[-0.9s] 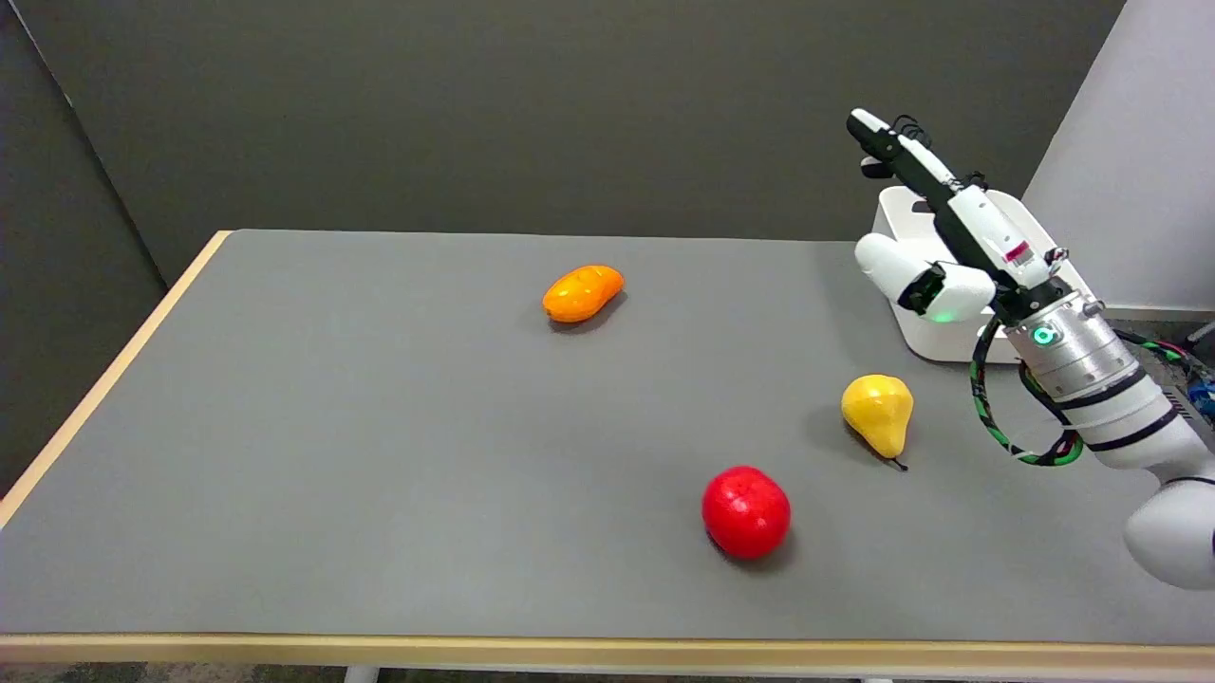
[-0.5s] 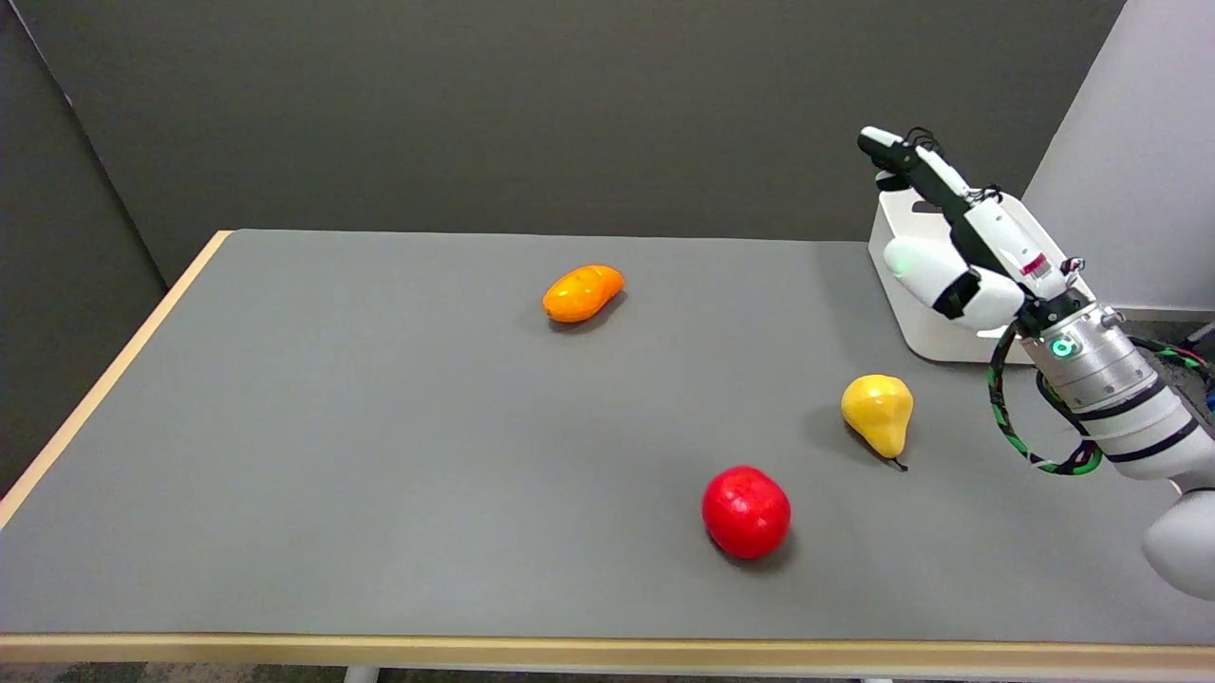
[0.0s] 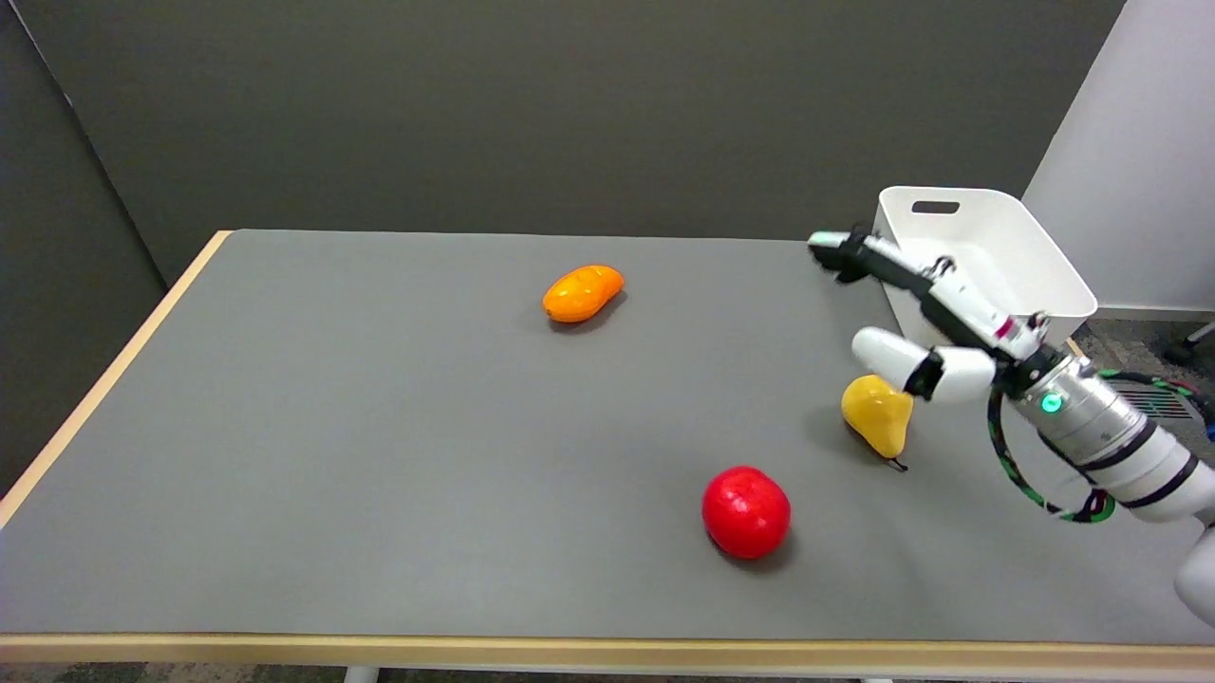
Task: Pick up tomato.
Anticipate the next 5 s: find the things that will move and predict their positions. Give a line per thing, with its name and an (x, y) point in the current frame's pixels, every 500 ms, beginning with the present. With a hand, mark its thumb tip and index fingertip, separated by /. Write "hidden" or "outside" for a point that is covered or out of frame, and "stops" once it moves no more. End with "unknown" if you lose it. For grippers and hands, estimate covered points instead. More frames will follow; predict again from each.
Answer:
white robot hand: (858, 341)/(812, 241) (812, 436)/(748, 347) (766, 495)/(692, 405) (737, 518)/(663, 430) (731, 507)/(664, 419) (739, 514)/(676, 424) (752, 526)/(692, 436) (754, 535)/(697, 445) (748, 541)/(697, 448) (748, 556)/(699, 471) (748, 586)/(729, 490)

